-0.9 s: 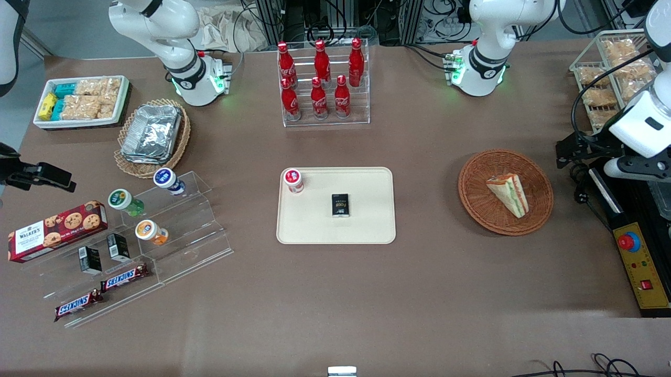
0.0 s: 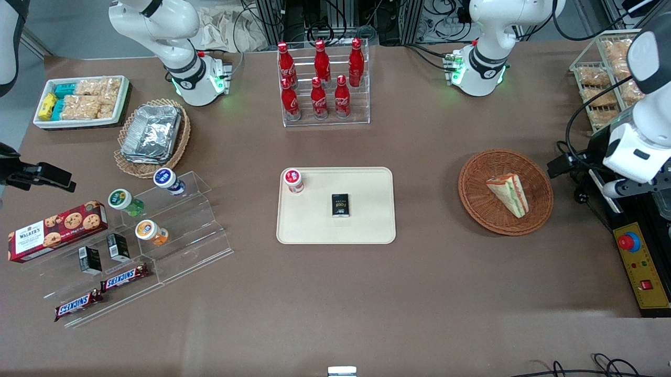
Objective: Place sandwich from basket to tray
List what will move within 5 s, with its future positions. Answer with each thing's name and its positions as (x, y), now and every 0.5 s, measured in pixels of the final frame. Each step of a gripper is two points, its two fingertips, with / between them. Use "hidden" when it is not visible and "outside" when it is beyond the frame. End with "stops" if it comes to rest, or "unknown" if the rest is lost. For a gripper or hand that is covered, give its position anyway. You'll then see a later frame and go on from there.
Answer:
wrapped triangular sandwich: (510, 195) (510, 195) (510, 195) (510, 195) (511, 196) (522, 192) (549, 170) (500, 171) (432, 185) (407, 195) (390, 203)
gripper: (551, 175)/(588, 167) (533, 182)/(560, 168) (513, 192)/(535, 178) (499, 196)/(521, 183) (497, 193)/(508, 187) (511, 187)/(519, 183) (542, 162)/(550, 160) (498, 154)/(508, 153) (420, 166)/(428, 165) (384, 184)/(392, 184) (375, 196)/(382, 196)

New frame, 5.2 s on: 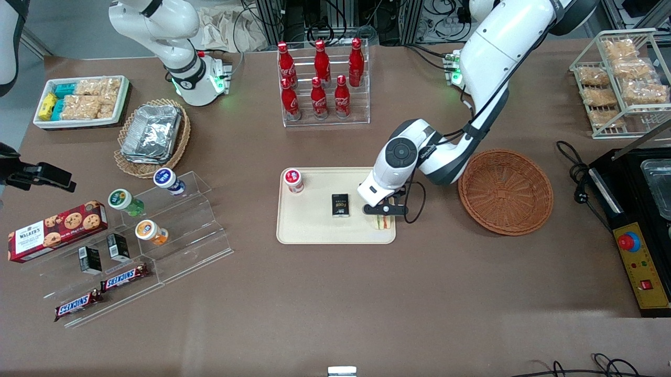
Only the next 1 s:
gripper: (372, 198)/(382, 198) (367, 202)/(395, 201) (415, 200)/(447, 192)

